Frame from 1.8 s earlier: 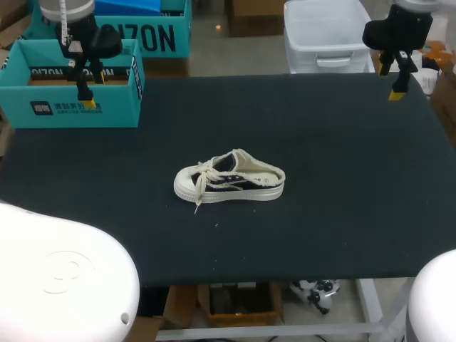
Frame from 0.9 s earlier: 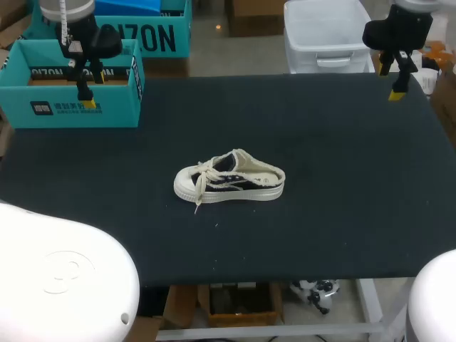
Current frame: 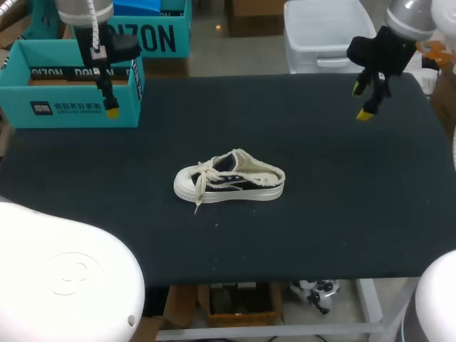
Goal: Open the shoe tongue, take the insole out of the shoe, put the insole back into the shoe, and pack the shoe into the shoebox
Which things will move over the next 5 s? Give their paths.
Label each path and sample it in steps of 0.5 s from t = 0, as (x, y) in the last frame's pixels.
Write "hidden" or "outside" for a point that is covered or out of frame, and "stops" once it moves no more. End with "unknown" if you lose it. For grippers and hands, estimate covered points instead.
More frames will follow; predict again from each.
robot's left gripper: (112, 101) (118, 103) (125, 115) (126, 117) (146, 131) (164, 144) (167, 146) (169, 151) (171, 154) (173, 155) (186, 151)
robot's right gripper: (359, 103) (334, 128) (320, 146) (320, 148) (301, 160) (288, 173) (278, 179) (277, 180) (275, 183) (271, 183) (270, 184)

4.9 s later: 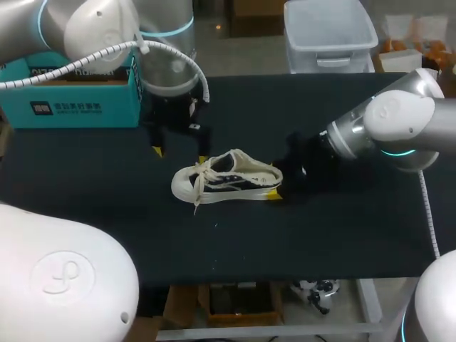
robot's left gripper: (181, 152) (205, 146) (221, 148) (225, 155) (229, 155) (231, 157) (227, 158) (201, 160) (191, 164) (196, 153) (212, 141)

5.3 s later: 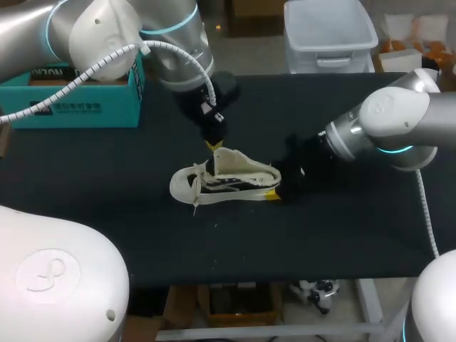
robot's left gripper: (215, 143) (217, 140) (233, 146) (232, 169) (231, 176) (232, 179) (232, 186) (231, 189) (231, 191) (231, 190) (231, 187)

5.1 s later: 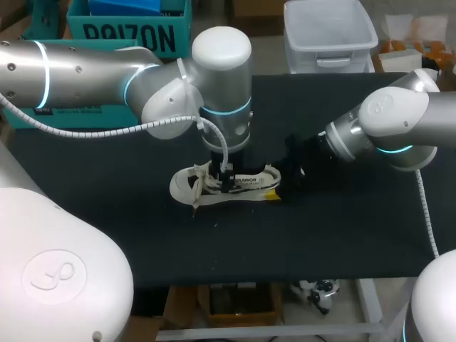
blue and white insole: (228, 182) (229, 181) (229, 180) (230, 179) (230, 178) (231, 175) (233, 172) (240, 164) (247, 156) (255, 147) (264, 139)
robot's left gripper: (230, 186) (232, 182) (235, 178) (236, 176) (237, 173) (237, 164) (239, 155) (241, 151) (247, 145) (251, 138) (253, 128)

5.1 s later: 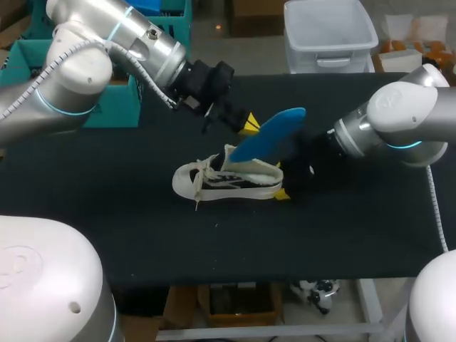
black and white canvas shoe: (227, 177) (227, 177) (227, 177) (227, 177) (227, 177) (227, 177) (227, 177) (228, 176) (233, 173) (244, 172) (246, 177)
blue and white insole: (266, 137) (255, 124) (234, 113) (202, 113) (177, 115) (162, 122) (162, 123) (163, 122) (170, 114) (177, 103) (183, 93)
robot's left gripper: (253, 126) (247, 112) (215, 104) (183, 105) (158, 109) (143, 116) (143, 117) (143, 117) (150, 107) (154, 94) (164, 85)
robot's right gripper: (278, 183) (296, 164) (290, 145) (270, 136) (254, 140) (243, 150) (238, 151) (238, 153) (244, 148) (256, 150) (259, 158)

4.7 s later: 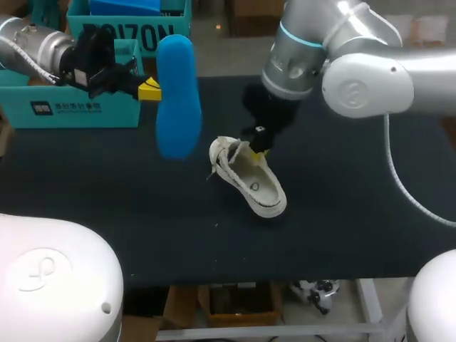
black and white canvas shoe: (248, 175) (245, 178) (238, 180) (237, 185) (236, 189) stops
blue and white insole: (179, 98) (186, 90) (187, 93) (185, 97) (184, 102) (179, 110) (183, 134) (187, 157) (192, 170) (198, 184) (201, 192)
robot's left gripper: (157, 89) (163, 81) (166, 85) (167, 88) (161, 92) (155, 106) (160, 127) (163, 152) (163, 153) (170, 175) (187, 186)
robot's right gripper: (260, 154) (259, 160) (254, 166) (250, 175) (256, 171) (267, 162) (268, 160) (268, 160) (268, 160) (271, 162) (276, 167)

